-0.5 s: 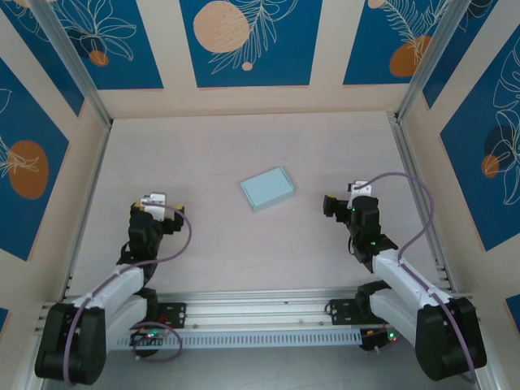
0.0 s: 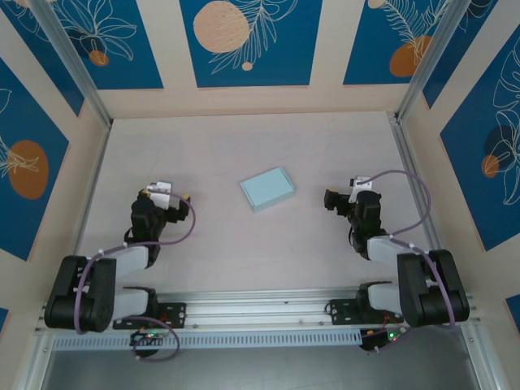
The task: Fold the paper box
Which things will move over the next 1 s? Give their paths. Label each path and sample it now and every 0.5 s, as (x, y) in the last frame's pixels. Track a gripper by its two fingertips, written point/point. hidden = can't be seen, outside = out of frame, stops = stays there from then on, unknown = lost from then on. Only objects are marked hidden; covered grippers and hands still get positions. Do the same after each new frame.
robot's left gripper: (154, 190)/(183, 195) (165, 187)/(191, 192) (160, 182)/(187, 186)
robot's right gripper: (333, 190)/(360, 191) (327, 186)/(353, 185) (328, 180)/(354, 179)

